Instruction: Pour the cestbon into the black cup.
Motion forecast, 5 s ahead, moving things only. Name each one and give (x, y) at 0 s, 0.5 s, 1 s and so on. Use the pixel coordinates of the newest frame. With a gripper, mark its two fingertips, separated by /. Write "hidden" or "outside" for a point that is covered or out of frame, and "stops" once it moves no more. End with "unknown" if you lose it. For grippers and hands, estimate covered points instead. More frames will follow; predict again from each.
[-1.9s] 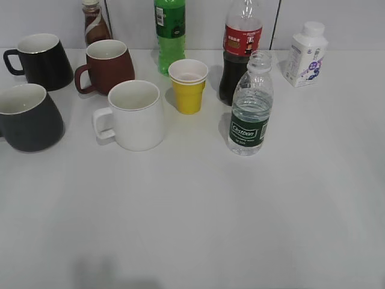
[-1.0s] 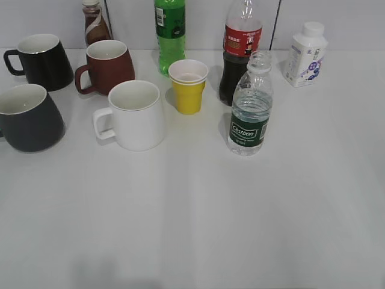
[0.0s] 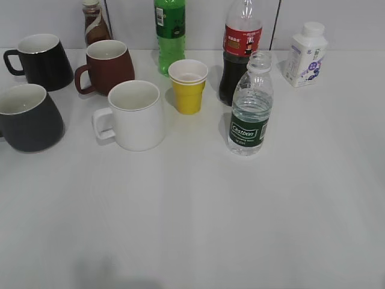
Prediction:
dark grey mug: (28, 117) (28, 117) (28, 117) (28, 117) (28, 117) (28, 117) (27, 117) (22, 93) (17, 78) (20, 80) (45, 107)
robot's left gripper: outside outside outside outside outside outside outside outside outside outside (13, 78)/(15, 79)
robot's right gripper: outside outside outside outside outside outside outside outside outside (293, 111)/(328, 98) (248, 129)/(281, 118)

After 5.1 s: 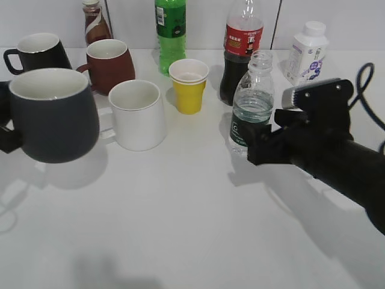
dark grey mug: (52, 115) (75, 131) (119, 150) (139, 147) (139, 147) (139, 147) (138, 145) (137, 135) (85, 77) (59, 64) (59, 86)
clear Cestbon water bottle: (252, 107) (247, 103) (213, 78) (193, 73) (198, 66) (195, 50) (194, 42) (197, 46) (226, 51) (248, 56) (261, 61)
robot's left gripper: (26, 87)/(28, 88) (51, 99)/(53, 100) (110, 105)/(111, 107) (121, 107)/(123, 108) (121, 107)/(122, 109) (121, 107)/(122, 109) (120, 108)/(122, 109) (120, 108)/(122, 110) (65, 43)/(67, 44) outside (21, 105)/(23, 105)
robot's right gripper: (243, 126)/(275, 117) (224, 112)/(247, 105) (201, 86)/(218, 58) (185, 85)/(187, 49) (193, 72)/(190, 35) (192, 53)/(187, 15) (192, 39)/(186, 1) (196, 79)/(203, 44) (199, 57)/(225, 44) (244, 82)/(268, 75) (247, 78)/(271, 69)

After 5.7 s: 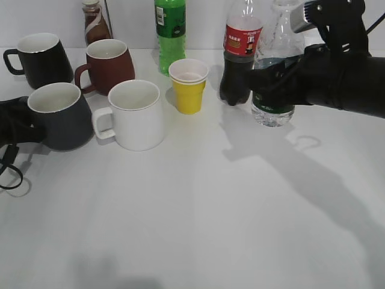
clear Cestbon water bottle: (278, 67) (278, 67) (281, 74) (287, 97) (281, 111) stops
robot's left gripper: (29, 102)/(37, 104) (26, 111)/(38, 113) (13, 120)/(26, 122) outside/(13, 111) outside/(7, 93) outside outside stops
robot's right gripper: (249, 77)/(273, 68) (249, 77)/(273, 68) (249, 83)/(274, 75) (257, 112)/(281, 106) (254, 119)/(280, 110) (255, 101)/(286, 91) (310, 29)/(353, 14) outside outside stops

